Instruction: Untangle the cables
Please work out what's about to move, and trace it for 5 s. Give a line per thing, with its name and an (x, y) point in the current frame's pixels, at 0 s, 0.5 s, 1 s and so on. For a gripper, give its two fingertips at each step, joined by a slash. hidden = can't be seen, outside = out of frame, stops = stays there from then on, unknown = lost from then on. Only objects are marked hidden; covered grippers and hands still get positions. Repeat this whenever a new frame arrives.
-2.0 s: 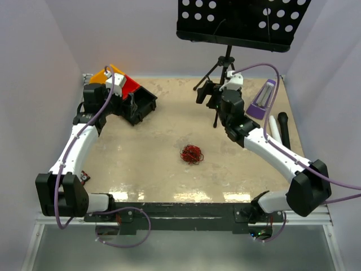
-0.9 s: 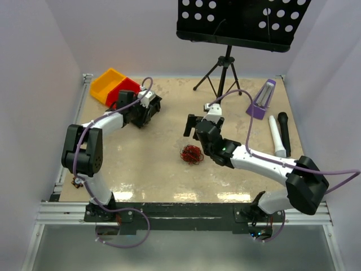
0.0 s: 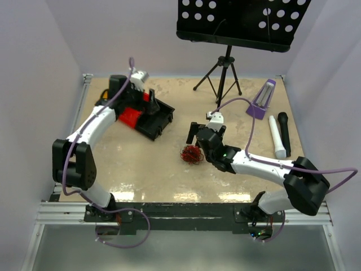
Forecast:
joined yellow, red and black bins: (136, 108) (136, 108) (136, 108) (141, 113) (149, 118) (157, 123) (161, 130) stops
tangle of red and black cables: (192, 154) (192, 154) (192, 154) (192, 154) (192, 161) (192, 169) (185, 179) (183, 180) stops
long red cable: (192, 154) (192, 154) (192, 154) (192, 154) (192, 161) (192, 169) (185, 179) (183, 180) stops
robot's left gripper: (144, 102)/(159, 108) (122, 99)/(137, 105) (122, 100)/(131, 104) (123, 113)/(129, 116) (128, 125)/(135, 128) (138, 130)/(144, 134) (142, 134)/(148, 138) (144, 128)/(155, 137) (152, 139)/(156, 158) (171, 170)/(160, 188) (174, 189)/(168, 194)
robot's right gripper: (190, 132)/(209, 133) (190, 133)/(208, 134) (190, 133)/(208, 134) (190, 134)/(208, 135) (187, 139)/(205, 140) (187, 156)/(198, 156) (176, 166)/(186, 166) (172, 166)/(181, 166) (174, 155)/(187, 156) (185, 165)/(194, 166) (184, 176)/(192, 176)

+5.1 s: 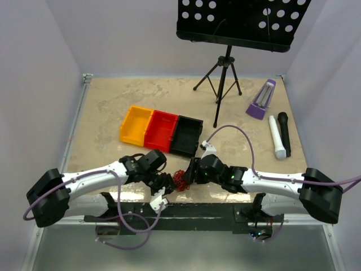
tangle of red and black cables: (180, 180) (180, 180) (180, 180) (180, 180) (181, 180) (181, 178) (178, 172) (175, 166) (180, 166) (181, 166) (174, 175)
long red cable: (180, 180) (180, 180) (180, 180) (180, 180) (181, 180) (181, 178) (178, 172) (175, 166) (180, 166) (181, 166) (174, 175)
robot's left gripper: (177, 188)/(171, 193) (176, 187)/(171, 190) (173, 186)/(167, 190) (173, 186)/(169, 189) (172, 187)/(172, 187) (177, 179)/(177, 179) (177, 165)/(177, 165) (176, 146)/(176, 146) (177, 141)/(177, 141) (177, 135)/(177, 135) (178, 110)/(178, 110)
robot's right gripper: (183, 176)/(191, 176) (182, 176)/(191, 176) (183, 175)/(192, 175) (184, 175)/(192, 175) (184, 175)/(192, 175) (181, 171)/(192, 170) (183, 162)/(196, 160) (192, 160)/(203, 158) (176, 158)/(188, 150) (171, 153)/(176, 150) (165, 164)/(170, 160)

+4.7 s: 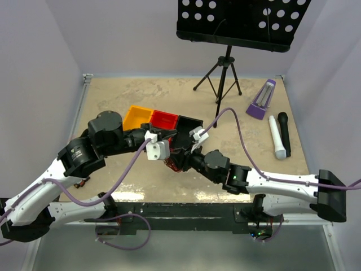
tangle of red and black cables: (175, 161) (173, 177) (172, 178) (180, 178) (186, 177) (185, 176) (184, 177) (177, 179) (173, 186) (174, 190) (175, 189)
long red cable: (175, 161) (173, 177) (172, 178) (180, 178) (186, 177) (185, 176) (184, 177) (177, 179) (173, 186) (174, 190) (175, 189)
robot's left gripper: (177, 131)/(177, 132) (174, 98)/(174, 98) (173, 72)/(173, 72) (156, 101)/(156, 101) (160, 143)/(160, 143) (138, 162)/(138, 162) (137, 151)/(140, 172) (160, 152)/(160, 175) (171, 168)/(170, 180) (169, 175)/(169, 175) (166, 172)/(166, 180)
robot's right gripper: (168, 154)/(172, 151) (167, 167)/(171, 164) (163, 166)/(168, 163) (168, 169)/(179, 164) (176, 176)/(186, 171) (173, 180)/(184, 176) (174, 179)/(178, 177) (169, 175)/(169, 175) (169, 179)/(169, 179) (172, 178)/(172, 178) (173, 177)/(175, 175)

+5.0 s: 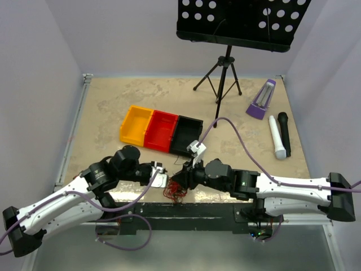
tangle of red and black cables: (175, 189) (175, 189) (175, 188) (176, 185) (175, 182) (171, 180) (171, 183) (174, 192) (177, 197) stops
long red cable: (175, 189) (175, 189) (175, 188) (176, 185) (175, 181) (173, 176) (172, 165) (159, 144) (151, 137) (164, 155) (165, 158)
robot's left gripper: (167, 172)/(166, 180) (168, 178)/(165, 185) (172, 178)/(170, 184) (175, 173)/(175, 173) (172, 166)/(172, 166) (173, 153)/(173, 153) (173, 125)/(173, 125) (133, 58)/(133, 58) (46, 6)/(46, 6) (102, 76)/(102, 76) (144, 113)/(144, 113)
robot's right gripper: (172, 178)/(176, 174) (176, 176)/(184, 171) (180, 182)/(187, 178) (180, 184)/(187, 180) (178, 177)/(187, 172) (164, 171)/(174, 164) (157, 174)/(164, 170) (162, 186)/(168, 182) (163, 190)/(171, 185) (161, 180)/(169, 175) (161, 174)/(174, 167)

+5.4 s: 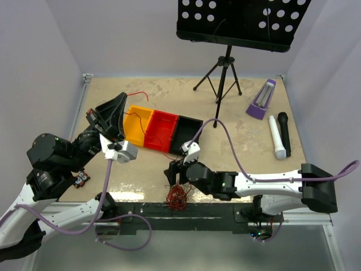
tangle of red and black cables: (178, 197) (178, 195) (175, 177) (174, 159) (182, 174) (181, 163) (181, 168) (180, 169) (173, 159) (159, 163) (155, 171)
long red cable: (162, 155) (162, 153) (169, 150) (177, 148) (182, 157) (181, 151) (180, 153) (179, 153) (173, 148) (174, 144) (181, 134)
robot's left gripper: (127, 93)/(127, 93) (123, 90)/(123, 90) (120, 88)/(123, 91) (151, 123)/(161, 150) (169, 137)/(177, 161) (184, 160)/(184, 175) (185, 158)/(186, 166) (184, 160)/(185, 164) (177, 140)/(184, 160) (177, 140)/(181, 149) (179, 148)/(179, 149)
robot's right gripper: (165, 171)/(179, 164) (171, 164)/(186, 158) (177, 155)/(178, 155) (180, 126)/(180, 126) (178, 128)/(178, 128) (175, 129)/(175, 129) (175, 122)/(175, 122) (172, 120)/(172, 120) (159, 120)/(159, 120) (154, 120)/(154, 120) (157, 111)/(157, 111)

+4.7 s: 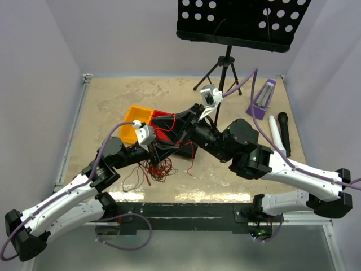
tangle of red and black cables: (155, 170) (155, 172) (155, 174) (157, 180) (159, 186) stops
long red cable: (174, 143) (184, 129) (194, 116) (242, 105) (251, 107) (196, 112) (178, 113) (184, 115) (189, 116) (198, 118) (191, 121)
robot's left gripper: (179, 146)/(179, 147) (179, 149)/(179, 150) (179, 154)/(179, 156) (176, 168)/(176, 170) (173, 149)/(177, 166) (140, 103)/(160, 122) (118, 93)/(145, 106) (116, 94)/(143, 105) (118, 97)/(144, 108) (120, 98)/(146, 110) (121, 98)/(147, 110)
robot's right gripper: (153, 119)/(153, 119) (162, 105)/(162, 105) (182, 87)/(182, 87) (265, 33)/(265, 33) (277, 30)/(277, 30) (192, 62)/(192, 62) (180, 71)/(180, 71) (190, 76)/(190, 76) (202, 86)/(202, 86) (215, 88)/(215, 88) (202, 93)/(202, 93)

